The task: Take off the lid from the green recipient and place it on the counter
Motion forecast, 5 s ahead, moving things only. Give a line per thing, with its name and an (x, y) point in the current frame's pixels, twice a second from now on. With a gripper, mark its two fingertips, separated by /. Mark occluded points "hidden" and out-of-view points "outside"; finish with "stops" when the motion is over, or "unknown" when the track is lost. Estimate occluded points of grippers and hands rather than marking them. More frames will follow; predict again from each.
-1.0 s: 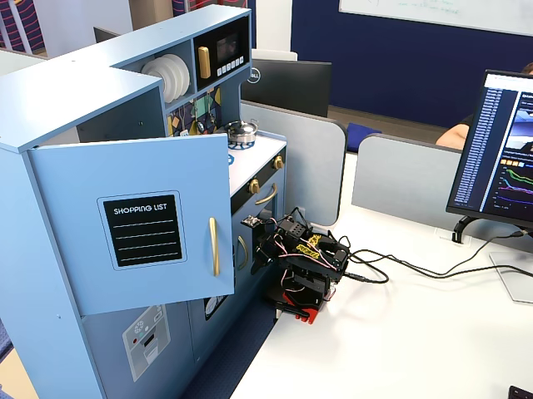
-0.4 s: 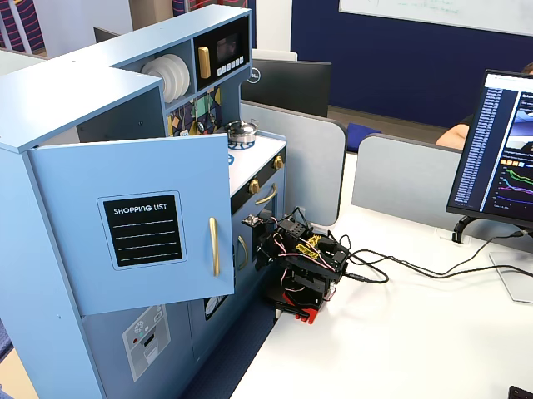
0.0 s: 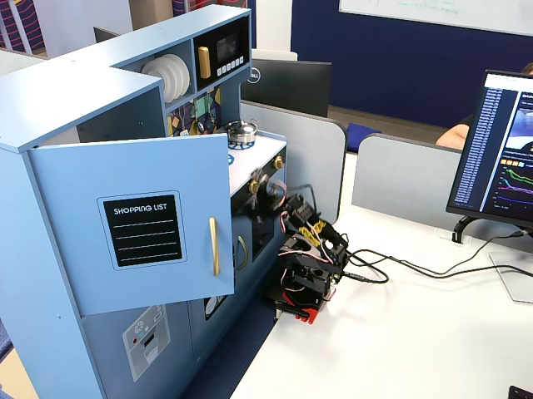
green lid: hidden hidden hidden hidden hidden hidden hidden (233, 137) (232, 157) (231, 164) (231, 165)
black robot gripper: (232, 214)/(236, 214) (217, 180)/(220, 175) (206, 172)/(213, 166) (204, 169)/(209, 165) (202, 167)/(205, 164) (204, 161)/(207, 159) (226, 144)/(228, 141) (238, 142)/(241, 140) (236, 161)/(240, 157) (232, 160)/(240, 156) (234, 182)/(239, 179)

